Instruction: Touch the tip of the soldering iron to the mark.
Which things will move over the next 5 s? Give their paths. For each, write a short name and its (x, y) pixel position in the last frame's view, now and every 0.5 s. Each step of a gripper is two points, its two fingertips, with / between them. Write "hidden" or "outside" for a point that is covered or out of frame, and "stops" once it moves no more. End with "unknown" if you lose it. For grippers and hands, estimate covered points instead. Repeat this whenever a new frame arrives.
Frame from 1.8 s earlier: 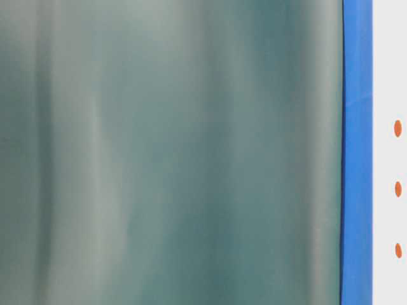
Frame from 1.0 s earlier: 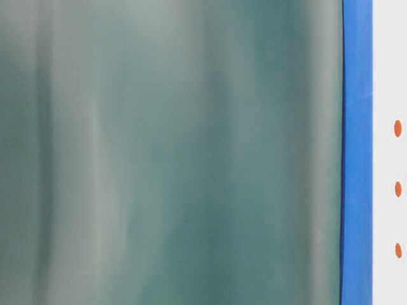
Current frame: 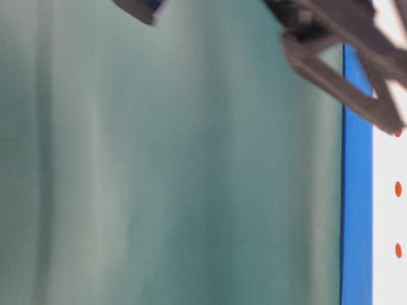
red-handled soldering iron: hidden hidden hidden hidden hidden (307, 161) (278, 149) (284, 135) (300, 118) (315, 121) (348, 134)
black robot gripper: (398, 132)/(406, 84) outside outside outside outside (325, 132)/(319, 135) (290, 128)/(286, 130) (294, 115)/(290, 118) (308, 96)/(305, 99) (323, 100)/(319, 103) (355, 114)/(352, 118)

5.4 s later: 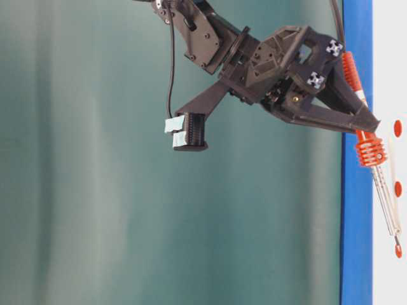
red-handled soldering iron: (369, 146) (371, 146) (371, 148) (372, 148) (372, 147) (317, 150) (276, 146) (280, 97) (288, 65) (293, 64) (302, 67)
black robot gripper: (378, 124)/(374, 128) (380, 124)/(376, 128) (381, 125)/(377, 129) (381, 124)/(378, 129) (382, 124)/(378, 128) (328, 126)/(324, 129) (285, 122)/(281, 125) (288, 72)/(283, 75) (297, 39)/(293, 43) (301, 37)/(297, 42) (310, 40)/(306, 45)

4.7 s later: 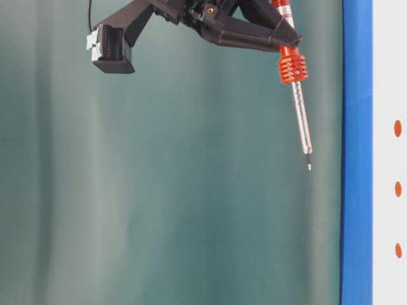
red-handled soldering iron: (293, 64) (308, 69) (333, 76) (358, 83) (373, 87) (373, 87) (350, 90) (265, 91) (269, 51) (273, 22) (275, 14)
black robot gripper: (301, 37)/(297, 42) (317, 43)/(312, 47) (343, 50)/(338, 55) (369, 57)/(364, 62) (384, 61)/(380, 66) (384, 61)/(379, 66) (360, 64)/(355, 69) (273, 67)/(270, 71) (277, 26)/(273, 30) (278, 4)/(274, 5) (279, 0)/(275, 0)

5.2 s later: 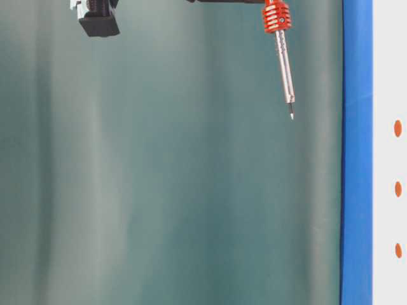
red-handled soldering iron: (276, 14) (292, 21) (316, 23) (342, 25) (368, 27) (368, 27) (364, 28) (327, 33) (289, 38) (317, 41) (344, 43)
black robot gripper: (280, 0)/(276, 0) (296, 0)/(292, 2) (321, 0)/(317, 3) (348, 0)/(344, 4) (375, 1)/(372, 5) (376, 1)/(372, 5) (372, 1)/(368, 6) (335, 5)/(331, 10) (289, 10)/(285, 14) outside outside

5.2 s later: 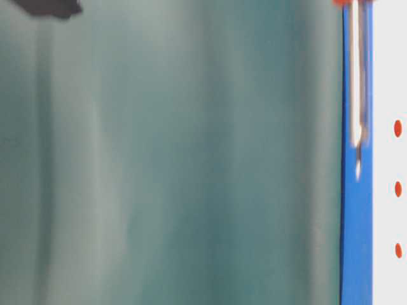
red-handled soldering iron: (356, 44) (372, 135) (388, 225) hidden hidden hidden hidden hidden hidden hidden hidden
black robot gripper: outside outside (406, 192)/(406, 196) outside outside outside outside (406, 158)/(406, 147) (347, 152)/(343, 154) (275, 92)/(271, 97) outside

